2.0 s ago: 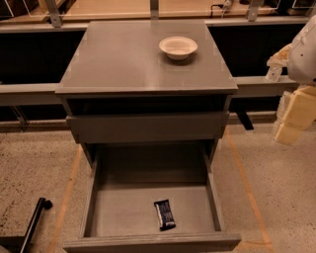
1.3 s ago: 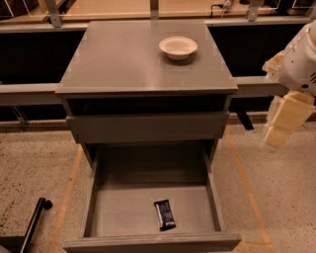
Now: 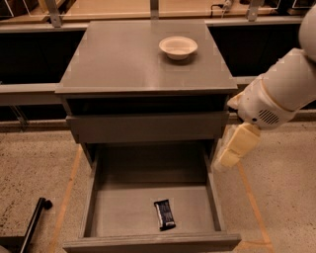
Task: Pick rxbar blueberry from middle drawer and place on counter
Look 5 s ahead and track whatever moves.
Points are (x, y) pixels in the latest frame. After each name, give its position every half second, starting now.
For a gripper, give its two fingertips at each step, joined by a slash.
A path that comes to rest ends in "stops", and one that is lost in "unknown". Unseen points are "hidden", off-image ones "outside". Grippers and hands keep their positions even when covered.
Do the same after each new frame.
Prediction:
robot gripper with yellow fingers: (218, 169)/(228, 103) (193, 185)/(206, 126) (182, 193)/(197, 139) (176, 197)/(192, 147) (169, 198)/(189, 154) (161, 199)/(183, 160) (159, 200)/(181, 162) (157, 200)/(179, 165) (155, 201)/(177, 168) (153, 203)/(175, 172) (153, 207)/(172, 177)

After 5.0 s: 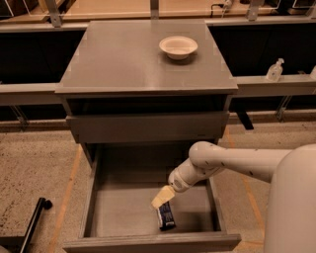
dark blue snack bar: (165, 215) (165, 215) (165, 215) (165, 215) (165, 215) (164, 216) (161, 220) (155, 223) (155, 223) (152, 216) (148, 205)
robot gripper with yellow fingers: (153, 207)/(172, 177) (153, 212)/(172, 183) (152, 217)/(171, 188) (150, 221)/(168, 194) (148, 226)/(166, 199) (153, 220)/(162, 207) (156, 217)/(159, 212) (151, 221)/(154, 216) (151, 222)/(154, 216) (150, 212)/(152, 207) (148, 200)/(149, 196)

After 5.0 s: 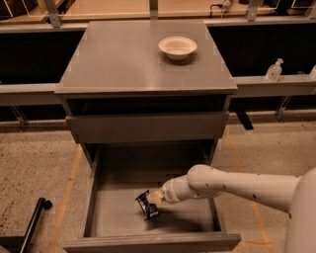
dark blue snack bar: (148, 205) (149, 199) (153, 189) (164, 161) (169, 131) (170, 101) (169, 95) (162, 84) (149, 71) (139, 62) (133, 60)
robot gripper with yellow fingers: (148, 200)/(149, 196) (149, 193)/(151, 189) (154, 184)/(155, 179) (164, 154)/(165, 149) (167, 124)/(169, 119) (167, 93)/(170, 87) (167, 87)/(169, 82) (160, 76)/(162, 71) (148, 64)/(150, 59) (138, 56)/(140, 50) (131, 54)/(134, 49)

